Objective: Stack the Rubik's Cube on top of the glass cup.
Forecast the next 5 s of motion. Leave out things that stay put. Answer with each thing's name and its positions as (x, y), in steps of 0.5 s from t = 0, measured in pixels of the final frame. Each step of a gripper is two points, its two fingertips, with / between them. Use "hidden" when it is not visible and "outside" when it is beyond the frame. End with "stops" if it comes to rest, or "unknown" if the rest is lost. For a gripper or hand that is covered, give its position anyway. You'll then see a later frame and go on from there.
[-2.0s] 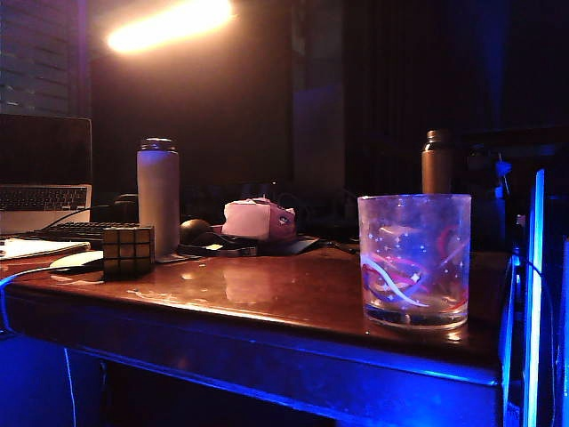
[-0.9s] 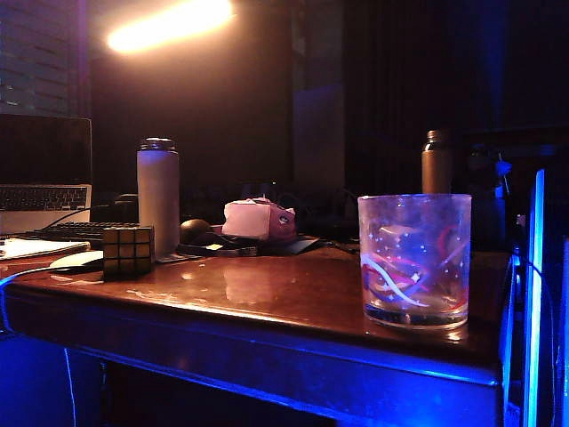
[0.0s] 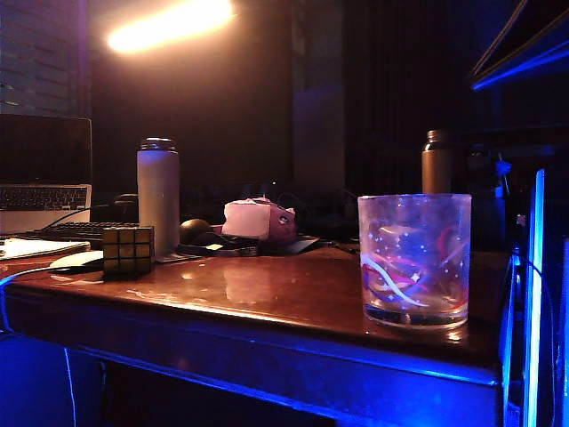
patterned glass cup: (414, 260) (414, 260) (414, 260) (400, 257) (390, 254) stops
robot's left gripper: outside outside outside outside outside outside (116, 135)/(129, 130) (135, 189)/(187, 172) (115, 220)/(173, 205) (110, 223)/(169, 212) (97, 218)/(157, 210)
robot's right gripper: (479, 72)/(479, 72) (468, 117)/(468, 117) (440, 223)/(440, 223) (405, 231)/(405, 231) (393, 56)/(393, 56) (482, 43)/(482, 43) (466, 26)/(466, 26) (464, 29)/(464, 29) (464, 29)/(464, 29) (463, 28)/(463, 28) (458, 23)/(458, 23)

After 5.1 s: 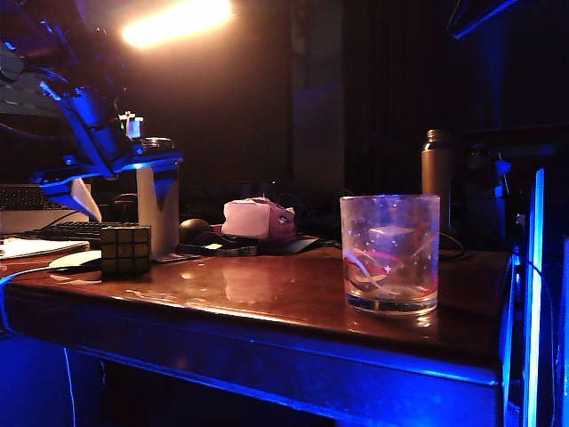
Rubik's Cube: (128, 251) (128, 251) (131, 251) (147, 248) (185, 241) (227, 177) (270, 112) (317, 91) (310, 98) (288, 108) (284, 107)
patterned glass cup: (390, 254) (390, 254) (390, 254) (390, 254) (390, 254) (390, 254) (390, 254) (390, 254) (390, 254) (373, 251) (358, 247)
robot's left gripper: (98, 216)/(158, 208) (101, 233)/(161, 224) (102, 246)/(161, 237) (124, 242)/(162, 234) (173, 239)/(208, 228) (217, 188)/(249, 175) (267, 118)/(298, 95) (315, 102)/(348, 69) (307, 107)/(341, 78) (284, 115)/(318, 93) (282, 113)/(316, 90)
robot's right gripper: (458, 23)/(458, 23) (458, 23)/(458, 23) (458, 23)/(458, 23) (458, 23)/(458, 23) (458, 22)/(458, 22) (451, 27)/(451, 27) (448, 39)/(448, 39) (481, 134)/(481, 134) (448, 205)/(448, 205) (402, 232)/(402, 232) (383, 194)/(383, 194)

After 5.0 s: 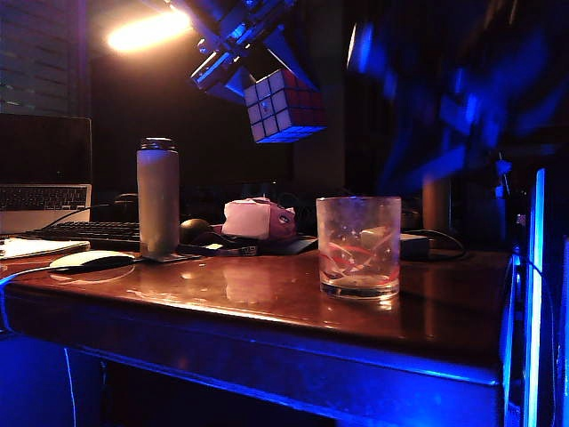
Rubik's Cube: (284, 107) (316, 107) (348, 124) (349, 157) (349, 161) (343, 163) (342, 162) (351, 161) (354, 167) (353, 172) (353, 173)
robot's left gripper: (282, 113)/(316, 90) (308, 109)/(342, 78) (347, 145)/(384, 115) (347, 169)/(385, 142) (345, 170)/(383, 144) (340, 172)/(380, 147) (337, 174)/(381, 147) (348, 174)/(395, 142) (346, 175)/(402, 139) (338, 177)/(397, 143) (336, 133)/(393, 99)
robot's right gripper: (383, 193)/(383, 193) (437, 68)/(437, 68) (456, 69)/(456, 69) (454, 65)/(454, 65) (454, 65)/(454, 65) (454, 65)/(454, 65) (453, 64)/(453, 64) (453, 64)/(453, 64) (452, 63)/(452, 63) stops

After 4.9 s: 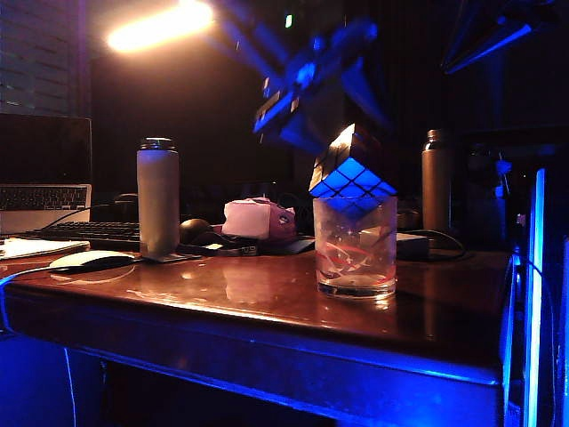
robot's left gripper: (338, 155)/(396, 122) (323, 41)/(323, 41) outside outside outside (12, 92)/(14, 92) (9, 213)/(10, 213) outside outside outside outside
robot's right gripper: (452, 63)/(452, 63) (456, 27)/(456, 27) outside outside outside outside outside outside outside outside outside

